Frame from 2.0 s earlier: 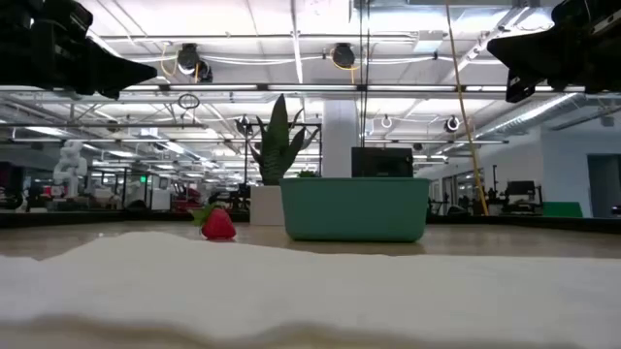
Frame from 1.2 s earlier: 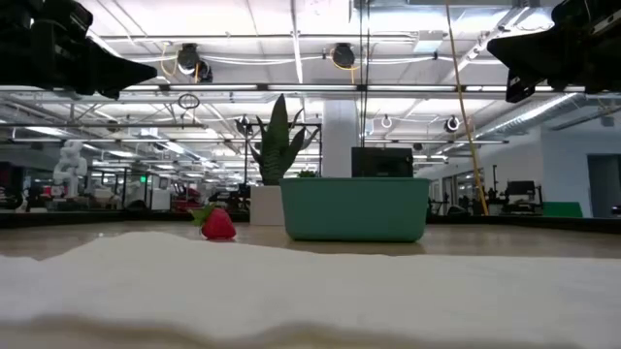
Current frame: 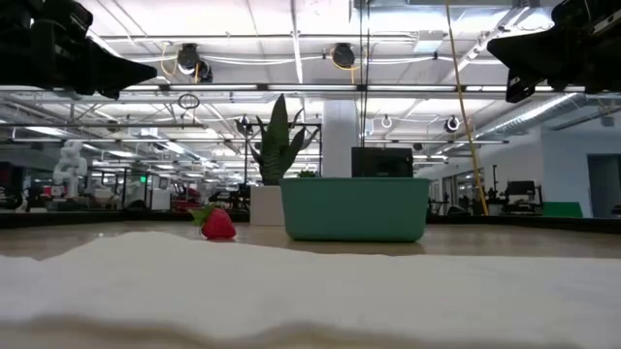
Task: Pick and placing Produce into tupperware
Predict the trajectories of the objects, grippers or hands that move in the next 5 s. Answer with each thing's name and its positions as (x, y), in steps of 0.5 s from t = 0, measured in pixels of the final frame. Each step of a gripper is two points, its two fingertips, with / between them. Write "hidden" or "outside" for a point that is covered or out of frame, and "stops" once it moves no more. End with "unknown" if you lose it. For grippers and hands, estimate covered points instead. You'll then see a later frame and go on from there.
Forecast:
robot's left gripper: (158, 73)/(157, 73) (158, 73)/(157, 73) (158, 73)/(157, 73) (157, 55)/(157, 53) (157, 48)/(156, 46) (160, 67)/(160, 66) (159, 76)/(159, 75) (159, 64)/(159, 63) (159, 72)/(158, 71) (159, 72)/(158, 71) (159, 77)/(158, 76)
robot's right gripper: (491, 31)/(491, 31) (491, 31)/(491, 31) (491, 31)/(491, 31) (491, 31)/(491, 31) (492, 27)/(492, 27) (480, 41)/(480, 41) (469, 46)/(469, 46) (465, 33)/(460, 43) (468, 52)/(467, 68) (552, 117)/(528, 124) outside/(582, 157)

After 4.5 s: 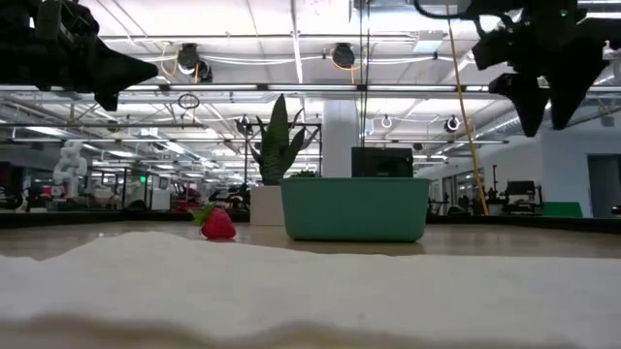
robot's left gripper: (159, 72)/(158, 71) (159, 77)/(158, 76) (159, 77)/(158, 76) (158, 81)/(158, 79) (157, 79)/(157, 78) (158, 79)/(157, 78) (158, 80)/(157, 78) stops
robot's right gripper: (552, 117)/(528, 124) outside/(582, 157) outside/(599, 160) outside/(586, 158) outside/(594, 156) outside outside outside outside outside outside

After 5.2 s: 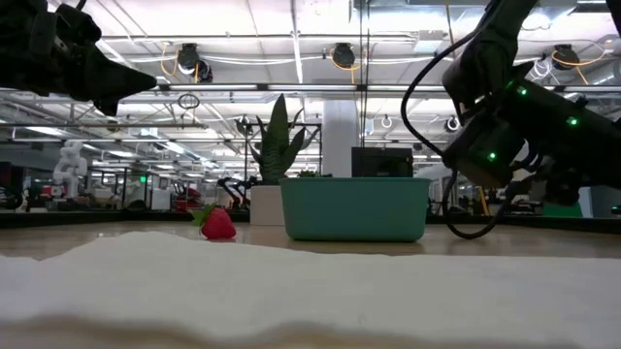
robot's right gripper: outside outside outside outside outside outside outside outside outside outside outside/(607, 176)

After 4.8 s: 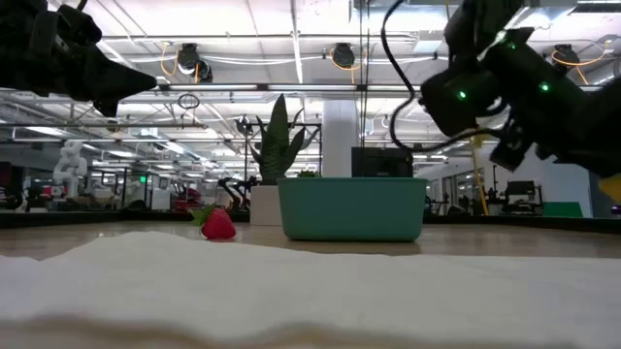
yellow lemon: (619, 188) (585, 188) (536, 158) (390, 115) (359, 135) (350, 151) (343, 157) (325, 159) (335, 174) hidden hidden
robot's right gripper: outside (596, 174)/(583, 178) (549, 146)/(539, 155) (392, 105)/(391, 118) (338, 106)/(338, 125) (354, 142)/(350, 157) (341, 141)/(338, 156) (329, 142)/(327, 163) (334, 158)/(332, 175) (332, 175)/(330, 190) (336, 193)/(335, 205)

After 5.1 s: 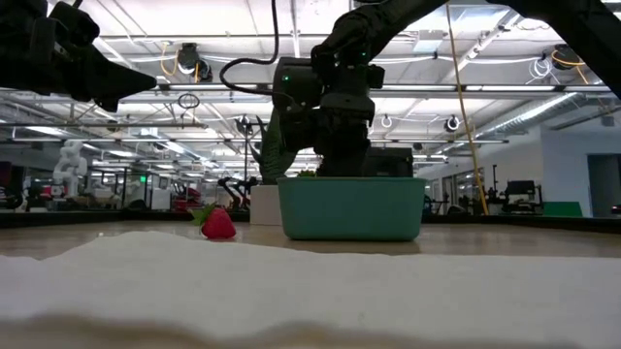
robot's right gripper: (334, 193)/(333, 205) (330, 201)/(330, 210) (328, 211)/(329, 216) (331, 216)/(331, 221) (332, 214)/(334, 222) (333, 213)/(336, 223) (333, 214)/(336, 225) (331, 215)/(333, 222) (333, 209)/(336, 214) (335, 208)/(338, 215) (335, 191)/(339, 197)

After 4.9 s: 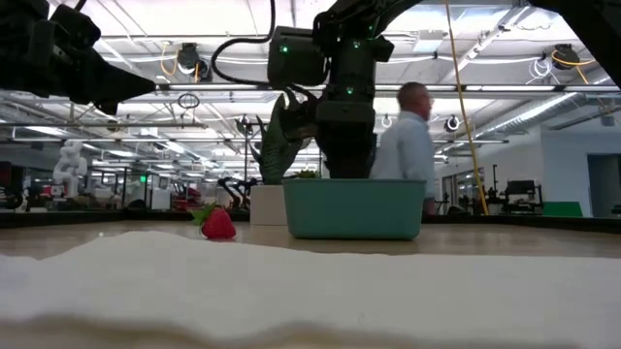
robot's right gripper: (336, 198)/(340, 204) (333, 162)/(339, 171) (329, 155)/(329, 156) (318, 64)/(318, 64) outside outside outside outside outside (485, 10)/(485, 10) (482, 20)/(482, 20)

